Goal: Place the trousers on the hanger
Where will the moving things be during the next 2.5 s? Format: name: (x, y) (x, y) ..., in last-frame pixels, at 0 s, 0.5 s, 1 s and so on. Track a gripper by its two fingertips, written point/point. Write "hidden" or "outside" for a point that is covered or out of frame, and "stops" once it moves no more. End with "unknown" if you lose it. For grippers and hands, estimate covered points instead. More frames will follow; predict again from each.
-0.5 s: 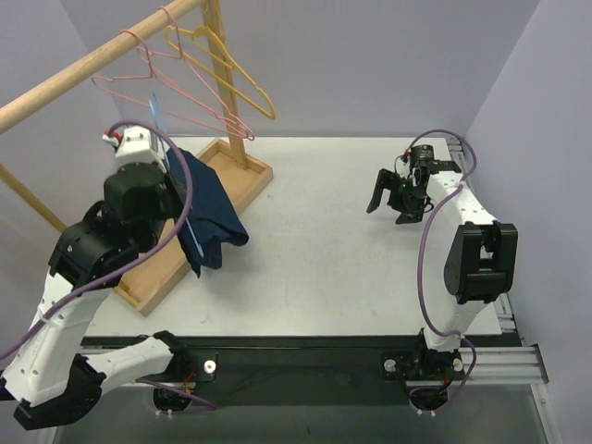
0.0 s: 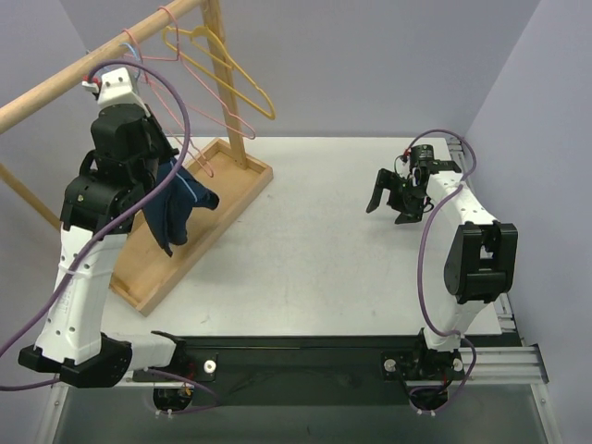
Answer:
navy blue trousers: (172, 192) (156, 169) (159, 181) (160, 178) (144, 186) (163, 176)
light blue wire hanger: (157, 133) (117, 119) (123, 128) (122, 125) (113, 128) (123, 124)
pink wire hanger: (166, 111) (161, 109) (161, 106) (161, 105) (160, 104) (155, 104)
robot's left gripper: (159, 134)/(159, 134) (131, 122)/(132, 122) (136, 135)/(142, 131) (126, 182)/(158, 163) (119, 219)/(154, 202) (122, 225)/(158, 209)
robot's right gripper: (368, 211)/(395, 221) (367, 212)/(394, 223) (367, 213)/(394, 223) (367, 211)/(394, 220) (365, 213)/(395, 218) (370, 225)/(402, 231)

